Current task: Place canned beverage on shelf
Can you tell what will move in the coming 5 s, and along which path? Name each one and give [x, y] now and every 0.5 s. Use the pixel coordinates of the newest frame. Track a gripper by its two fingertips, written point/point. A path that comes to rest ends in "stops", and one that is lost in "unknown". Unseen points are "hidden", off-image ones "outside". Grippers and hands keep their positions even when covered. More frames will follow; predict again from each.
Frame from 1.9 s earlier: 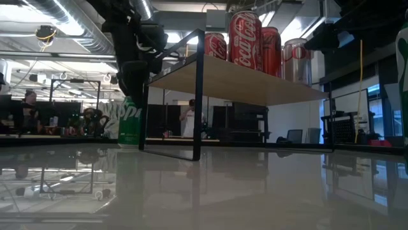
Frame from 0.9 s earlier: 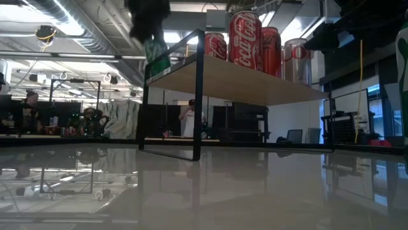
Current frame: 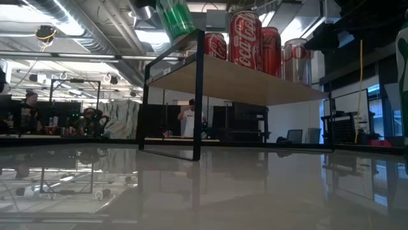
green Sprite can: [177, 22] [178, 38] [175, 44] [178, 45] stops
robot's left gripper: [171, 15]/outside [177, 34]/[186, 19] [172, 40]/[182, 27] [176, 43]/[187, 30] [176, 43]/[187, 31] [176, 44]/[188, 31] [174, 46]/[188, 31] [175, 46]/[188, 31] [175, 44]/[188, 29] [174, 43]/[189, 31] [176, 43]/[193, 31]

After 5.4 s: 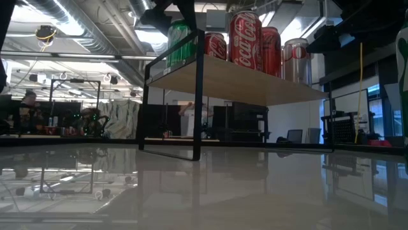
robot's left gripper: [176, 43]/[193, 31] [177, 43]/[192, 31] [177, 43]/[192, 31] [176, 44]/[194, 29] [178, 42]/[196, 26] [178, 22]/[191, 5] outside [138, 22]/[144, 3] [143, 32]/[145, 4] [141, 25]/outside [141, 25]/outside
robot's right gripper: [336, 31]/[307, 50] [336, 31]/[307, 50] [336, 31]/[307, 50] [336, 31]/[307, 50] [330, 19]/[303, 41] outside/[306, 19] outside/[300, 0] outside outside outside/[389, 26] outside/[398, 36]

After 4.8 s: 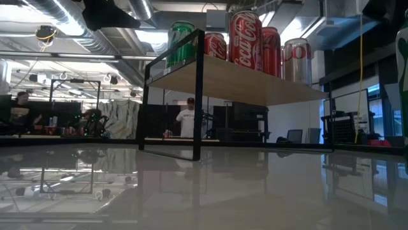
green Sprite can: [406, 97] [406, 97] [406, 97] [406, 97] [404, 96] [393, 96] [371, 96] [325, 94] [308, 91] [325, 99] [324, 103]
robot's left gripper: [141, 25]/outside [141, 25]/outside [141, 25]/outside [140, 26]/outside [140, 26]/outside [141, 25]/outside [143, 21]/outside [143, 22]/outside [145, 19]/outside [152, 15]/outside [167, 7]/outside
robot's right gripper: outside/[400, 25] outside/[395, 40] outside outside outside/[400, 71] outside/[366, 69] [405, 46]/[330, 76] [349, 46]/[290, 73] [328, 46]/[270, 67] [355, 57]/[288, 77] [350, 61]/[287, 79]

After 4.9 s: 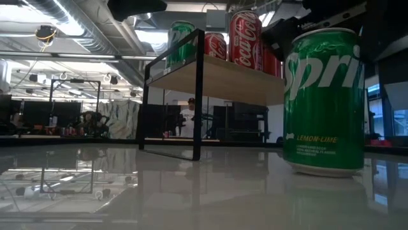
green Sprite can: [324, 103] [324, 103] [325, 104] [326, 105] [326, 105] [326, 105] [327, 105] [332, 103] stops
robot's right gripper: [350, 61]/[287, 79] [350, 62]/[287, 80] [358, 60]/[284, 81] [356, 61]/[277, 83] [365, 26]/[289, 65] [382, 5]/[316, 68] outside/[313, 63] outside/[320, 63] [372, 2]/[305, 61] [344, 14]/[297, 64] [324, 21]/[294, 67]

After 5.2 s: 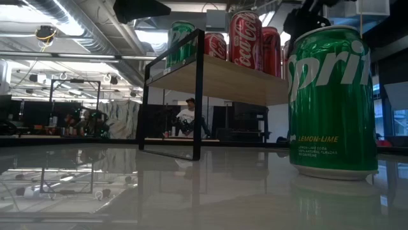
green Sprite can: [332, 103] [332, 103] [332, 103] [332, 103] [330, 104] [326, 105] [324, 106] stops
robot's right gripper: [320, 11]/[290, 62] outside/[284, 43] [344, 17]/[297, 58] [340, 26]/[291, 66] [324, 39]/[289, 69] [317, 48]/[291, 67] [323, 51]/[289, 69] [330, 56]/[288, 71] [328, 55]/[285, 71] [327, 54]/[284, 70] [337, 57]/[281, 76]

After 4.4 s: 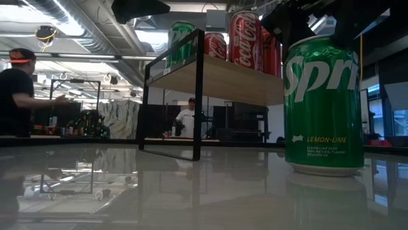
green Sprite can: [323, 107] [323, 107] [323, 107] [323, 107] [323, 107] [323, 107] [323, 106] [329, 103] [325, 56] [275, 10] [244, 1]
robot's right gripper: [327, 54]/[284, 70] [331, 54]/[282, 72] [342, 56]/[277, 78] [357, 59]/[301, 89] [361, 63]/[303, 96] [348, 65]/[294, 97] [333, 70]/[290, 94] [338, 68]/[297, 93] [345, 29]/[305, 63] outside outside

